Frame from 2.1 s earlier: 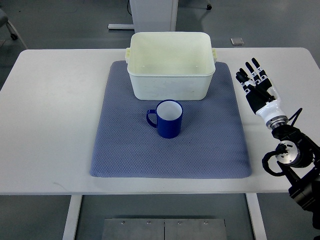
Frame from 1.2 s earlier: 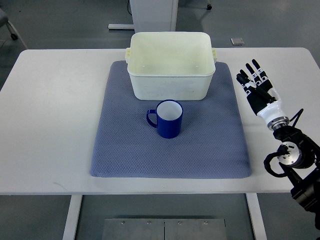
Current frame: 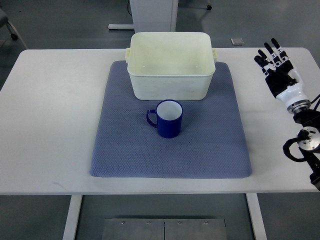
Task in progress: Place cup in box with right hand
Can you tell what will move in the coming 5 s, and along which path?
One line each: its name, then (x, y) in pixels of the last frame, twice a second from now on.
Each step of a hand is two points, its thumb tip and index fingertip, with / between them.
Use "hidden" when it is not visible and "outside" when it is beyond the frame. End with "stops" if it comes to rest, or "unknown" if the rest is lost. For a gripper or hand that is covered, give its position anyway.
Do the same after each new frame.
right robot hand: (255, 59)/(273, 39) (255, 41)/(268, 5) (231, 65)/(235, 16) (220, 83)/(217, 36) (213, 99)/(208, 53) (200, 108)/(202, 64) (184, 118)/(189, 78) (170, 121)/(180, 81) (165, 124)/(176, 86) (162, 127)/(174, 91) (159, 127)/(169, 95)

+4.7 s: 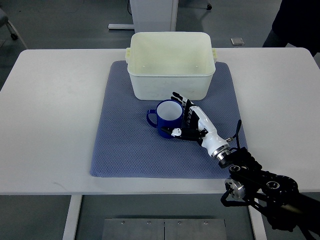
blue mug: (167, 119) (166, 120) (164, 120) (179, 114) (213, 86) (215, 44) (196, 42) (180, 40) (178, 45) (174, 58) (169, 72)
right robot hand: (162, 128)/(173, 93) (157, 126)/(166, 96) (153, 123)/(160, 99) (168, 118)/(173, 93) (202, 91)/(206, 63) (201, 49)/(207, 18) (182, 43)/(191, 16) (166, 39)/(176, 16) (164, 43)/(174, 20) (180, 38)/(196, 11) (195, 33)/(218, 3)

